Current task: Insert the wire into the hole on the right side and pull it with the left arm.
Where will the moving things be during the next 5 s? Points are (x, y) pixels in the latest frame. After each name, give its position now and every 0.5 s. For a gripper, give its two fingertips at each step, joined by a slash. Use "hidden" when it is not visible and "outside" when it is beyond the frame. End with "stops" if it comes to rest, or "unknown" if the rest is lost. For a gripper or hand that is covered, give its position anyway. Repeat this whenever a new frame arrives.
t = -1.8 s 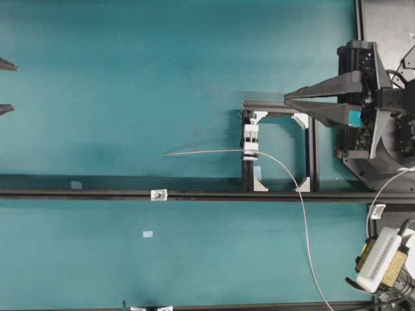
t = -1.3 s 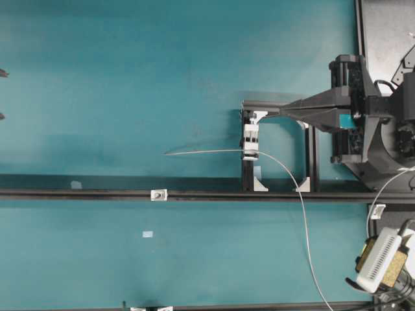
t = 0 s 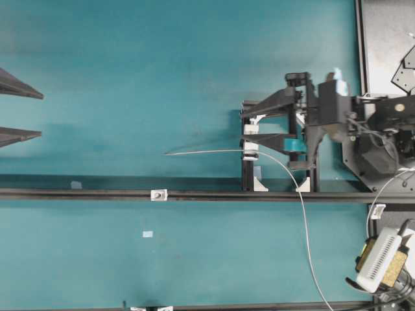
robot's left gripper: (44, 91)/(40, 141) (49, 95)/(46, 143) (58, 98)/(56, 145) (66, 99)/(66, 144) (67, 99)/(67, 144) (67, 99)/(67, 144) (67, 99)/(67, 144) (67, 99)/(67, 144) (67, 99)/(67, 144) (73, 97)/(73, 143) (79, 95)/(79, 142)
robot's right gripper: (247, 142)/(247, 113) (225, 148)/(226, 121) (211, 154)/(212, 127) (204, 157)/(205, 131) (197, 158)/(198, 133) (195, 155)/(197, 130) (192, 155)/(194, 130) (192, 143)/(192, 142) (192, 141)/(192, 140) (200, 134)/(200, 133) (212, 130)/(212, 129)

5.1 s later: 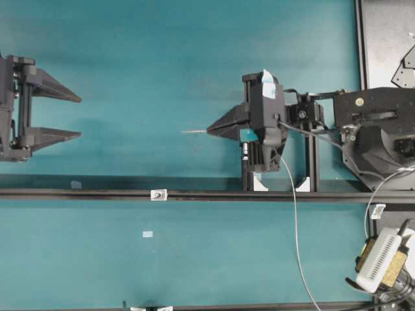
thin white wire: (290, 177) (294, 186) (293, 196) (292, 208) (290, 218) (288, 219) (287, 219) (286, 219) (282, 219) (278, 220) (269, 221)
robot's left gripper: (81, 96)/(81, 143) (98, 114)/(95, 160) (114, 135)/(108, 180) (129, 155)/(120, 199) (138, 170)/(128, 214) (143, 174)/(134, 218) stops
robot's right gripper: (213, 133)/(213, 132) (220, 156)/(220, 155) (212, 181)/(212, 180) (209, 195)/(209, 194) (205, 202)/(205, 201) (203, 198)/(203, 197) (203, 197)/(203, 196) (202, 197)/(202, 197) (198, 198)/(198, 197) (195, 197)/(195, 196) (188, 196)/(188, 195)

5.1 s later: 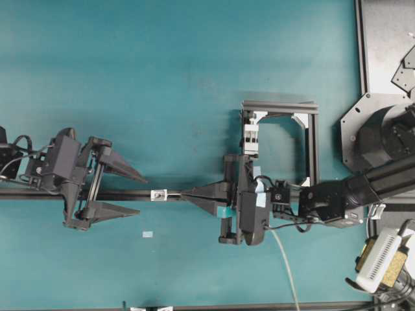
thin white wire: (267, 222) (256, 225) (250, 227) (248, 227) (248, 227) (248, 227) (248, 227) (247, 227) (241, 230) (224, 226) (201, 216)
robot's left gripper: (146, 175)/(137, 219) (148, 176)/(138, 220) (149, 178)/(139, 221) (152, 179)/(143, 222) (155, 181)/(146, 223) (154, 192)/(150, 213) (154, 202)/(154, 202) (152, 202)/(152, 202) (147, 199)/(147, 199) (120, 191)/(120, 191) (90, 182)/(90, 182)
robot's right gripper: (186, 196)/(186, 195) (181, 196)/(181, 195) (175, 198)/(175, 197) (174, 197)/(174, 196) (174, 198)/(174, 197) (174, 197)/(174, 196) (173, 197)/(173, 196) (174, 198)/(174, 197) (178, 223)/(179, 181) (181, 222)/(182, 181) (182, 223)/(183, 181)

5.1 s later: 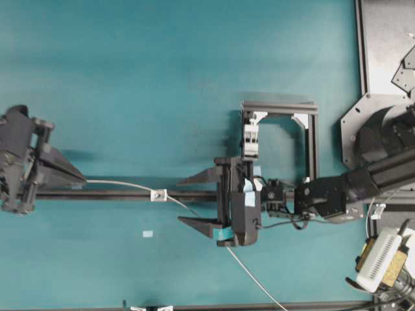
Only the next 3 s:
robot's left gripper: (84, 180)/(84, 180) (71, 179)/(71, 179) (73, 169)/(68, 189) (77, 150)/(68, 195) (78, 136)/(72, 181) (79, 119)/(76, 165) (81, 111)/(78, 158)
robot's right gripper: (182, 223)/(183, 182) (182, 223)/(183, 182) (182, 223)/(183, 182) (182, 223)/(183, 182) (188, 207)/(190, 165) (188, 192)/(192, 148) (185, 179)/(191, 135)

